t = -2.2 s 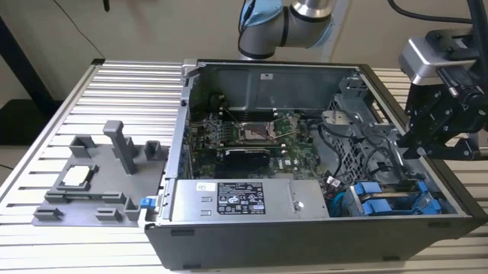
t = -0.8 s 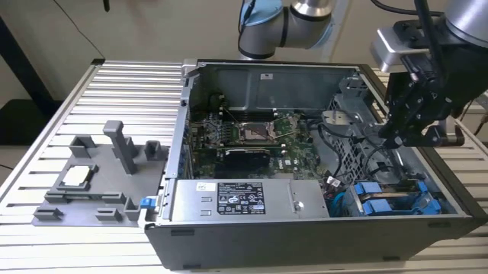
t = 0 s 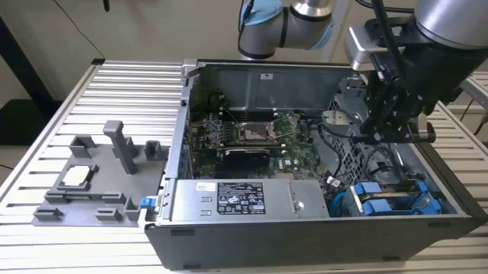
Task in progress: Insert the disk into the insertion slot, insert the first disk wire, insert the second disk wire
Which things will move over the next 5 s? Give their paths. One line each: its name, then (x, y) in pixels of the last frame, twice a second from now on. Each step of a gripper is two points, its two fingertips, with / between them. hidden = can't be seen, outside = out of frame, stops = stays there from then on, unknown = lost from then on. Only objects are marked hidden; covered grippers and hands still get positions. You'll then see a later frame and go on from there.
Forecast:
gripper: (366, 132)/(370, 142) (359, 132)/(362, 141) (356, 133)/(360, 142) (355, 133)/(359, 143) (355, 134)/(359, 143) (355, 134)/(359, 143) (357, 136)/(358, 140) (357, 137)/(358, 140) (357, 137)/(358, 140) (357, 137)/(358, 140) (360, 142)/(361, 145)

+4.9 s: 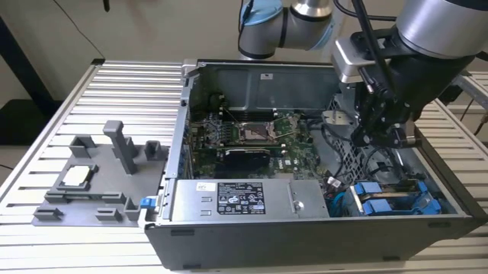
black disk cable: (329, 142) (336, 142) (342, 142) (348, 143) (354, 144) (359, 147) stops
gripper: (359, 141)/(360, 144) (363, 146)/(365, 149) (372, 152)/(374, 155) (382, 160)/(383, 163) (392, 169)/(394, 172) (397, 173)/(399, 177) (396, 176)/(398, 180) stops

